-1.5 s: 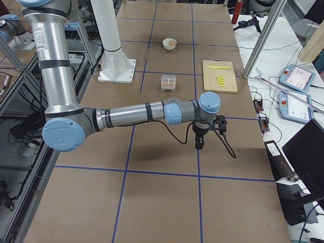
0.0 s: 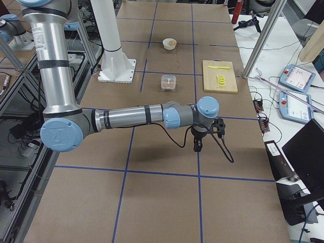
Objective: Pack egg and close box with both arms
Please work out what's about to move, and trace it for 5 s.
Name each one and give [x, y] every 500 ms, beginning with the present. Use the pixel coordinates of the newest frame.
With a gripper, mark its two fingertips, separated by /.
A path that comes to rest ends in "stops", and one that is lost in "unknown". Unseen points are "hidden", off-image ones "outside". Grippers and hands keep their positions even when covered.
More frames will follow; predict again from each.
robot's left gripper: outside [188, 4]/[185, 8] [184, 18]/[180, 21] [178, 29]/[173, 33] [174, 35]/[169, 40] [173, 38]/[168, 43] stops
robot's right gripper: [195, 133]/[196, 149] [194, 131]/[196, 147] [192, 130]/[195, 145] [191, 129]/[194, 144] [190, 129]/[193, 144] stops

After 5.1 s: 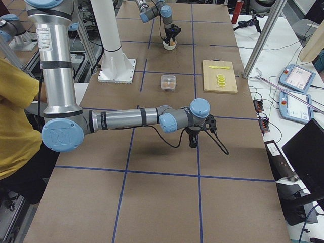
brown egg: [172, 43] [172, 43] [172, 43] [173, 41] [173, 40] [173, 41] [171, 50] [169, 57] [169, 64] [168, 71] [168, 76]
robot's left gripper: [174, 40]/[169, 44] [174, 40]/[169, 44] [173, 41]/[169, 45] [173, 41]/[170, 44] [173, 37]/[170, 41] [175, 37]/[172, 40] [173, 47]/[171, 50] [165, 61]/[165, 63] [165, 70]/[166, 72] [167, 73]/[167, 75] [167, 75]/[167, 77]

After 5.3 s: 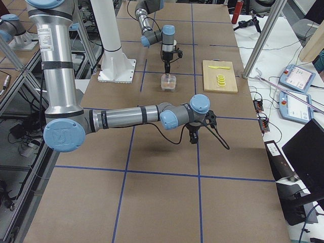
robot's left gripper: [166, 75]/[167, 77] [166, 74]/[167, 77] [167, 74]/[167, 77] [170, 65]/[169, 68] [180, 44]/[179, 47] [191, 26]/[189, 29] [192, 22]/[190, 25] [193, 21]/[191, 24] [194, 15]/[191, 18] [195, 5]/[192, 9] outside/[192, 0]
robot's right gripper: [188, 127]/[192, 141] [188, 127]/[192, 141] [188, 126]/[192, 141] [187, 116]/[189, 130] [182, 104]/[182, 113] [175, 96]/[175, 96] [172, 85]/[172, 85] [174, 80]/[174, 80] [183, 86]/[183, 86] [191, 108]/[191, 108] [196, 122]/[199, 136]

